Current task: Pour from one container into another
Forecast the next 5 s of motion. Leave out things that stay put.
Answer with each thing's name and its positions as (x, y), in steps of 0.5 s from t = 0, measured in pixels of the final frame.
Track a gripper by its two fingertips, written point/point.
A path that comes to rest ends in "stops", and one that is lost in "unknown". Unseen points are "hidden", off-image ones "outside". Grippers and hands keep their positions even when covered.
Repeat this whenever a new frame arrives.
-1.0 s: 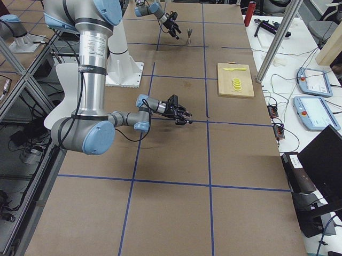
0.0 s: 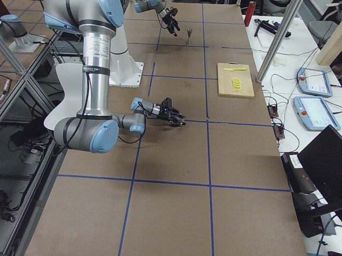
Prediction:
robot's left gripper: (180, 34)/(177, 39) (180, 33)/(177, 38) (180, 33)/(177, 38) (180, 33)/(176, 37) (176, 31)/(173, 35) (175, 27)/(172, 33) (175, 28)/(171, 33) (178, 26)/(174, 31) (187, 22)/(182, 28) (198, 16)/(193, 23) (209, 6)/(203, 12)
robot's right gripper: (185, 119)/(186, 124) (184, 115)/(185, 125) (182, 116)/(183, 127) (179, 114)/(180, 126) (173, 116)/(174, 128) (164, 115)/(166, 126) (151, 112)/(154, 124) (147, 108)/(148, 121) (151, 106)/(152, 119) (155, 109)/(158, 122) (170, 120)/(175, 134)

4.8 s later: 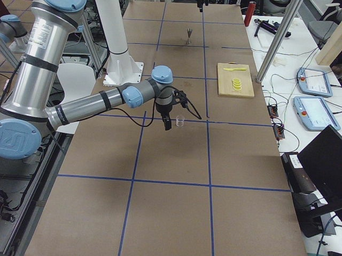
robot's left gripper: (206, 10)/(201, 15) (210, 1)/(206, 6) outside/(205, 2) outside outside/(196, 1) stops
robot's right gripper: (163, 116)/(167, 129) (181, 125)/(187, 140) (187, 132)/(191, 149) (185, 142)/(189, 159) (184, 155)/(186, 174) (187, 166)/(188, 186) (188, 168)/(188, 188) (190, 166)/(190, 186) stops

